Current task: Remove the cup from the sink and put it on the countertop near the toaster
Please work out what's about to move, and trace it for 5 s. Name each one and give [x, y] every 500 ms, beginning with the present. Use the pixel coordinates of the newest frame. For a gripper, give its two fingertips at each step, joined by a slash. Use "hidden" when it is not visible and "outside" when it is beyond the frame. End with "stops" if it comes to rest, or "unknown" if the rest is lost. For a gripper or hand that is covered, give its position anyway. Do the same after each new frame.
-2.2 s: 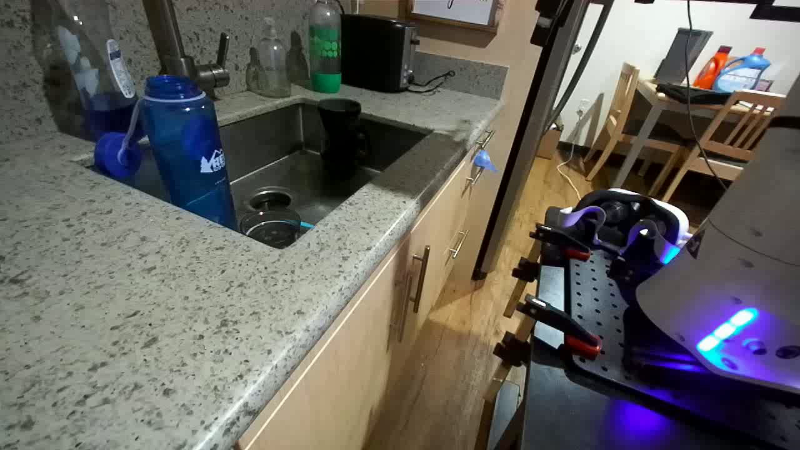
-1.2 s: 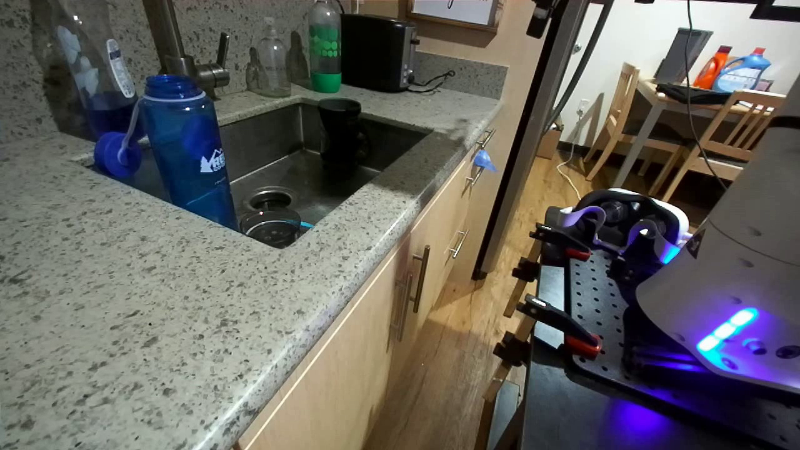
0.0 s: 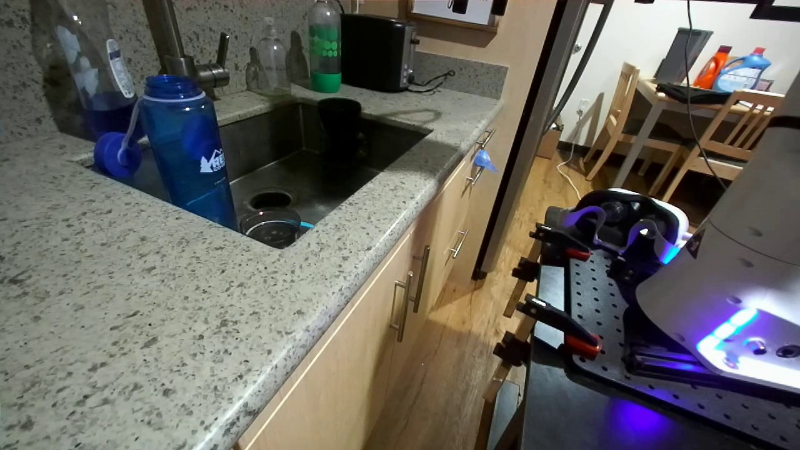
gripper: [494, 15]/[459, 13] [486, 10]/[451, 7] [456, 9]/[413, 7] [435, 26]/[389, 29] [432, 26]/[386, 28] [411, 34]/[365, 39] [381, 56]/[338, 64] [375, 54]/[335, 58] [383, 67]/[345, 70] [382, 70]/[344, 73] [370, 86]/[334, 88]

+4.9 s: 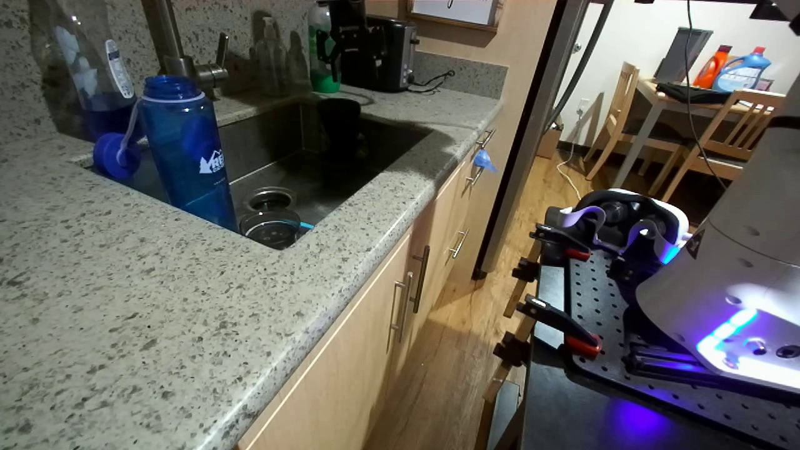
black cup: [341, 138] [341, 138] [341, 138] [341, 138] [341, 138] [341, 137] [330, 130] [317, 109] [315, 77] [315, 45] [336, 32]
gripper: [374, 80]/[337, 82] [367, 97]/[331, 100] [372, 100]/[337, 102] [372, 104]/[338, 106] [373, 115]/[339, 118] [365, 121]/[345, 123] [348, 114]/[346, 114] [337, 94]/[335, 94] [331, 65]/[329, 64] [338, 29]/[335, 29] [359, 10]/[357, 10]

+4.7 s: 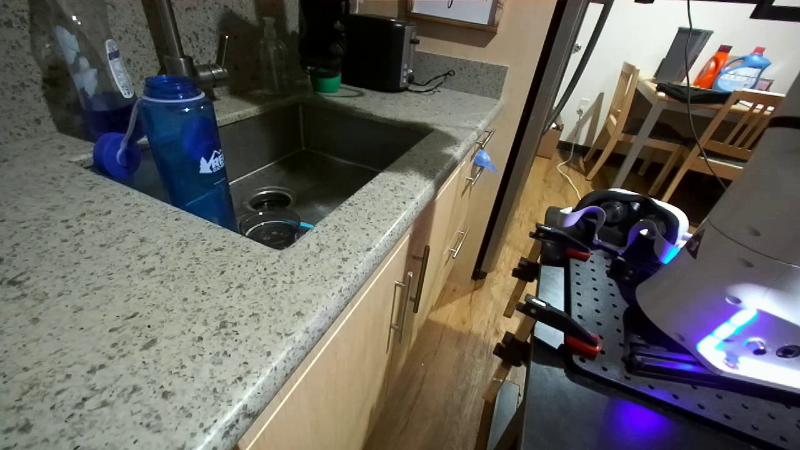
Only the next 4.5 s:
black cup: [322, 31] [347, 33] [362, 46] [370, 58] [382, 65] stops
gripper: [346, 14]/[343, 14] [370, 18]/[368, 17] [385, 30]/[383, 30] [392, 44]/[390, 44] [403, 47]/[401, 47] [407, 51]/[405, 50] [407, 51]/[405, 50] [413, 51]/[400, 50] [422, 48]/[392, 45] [426, 24]/[391, 19]

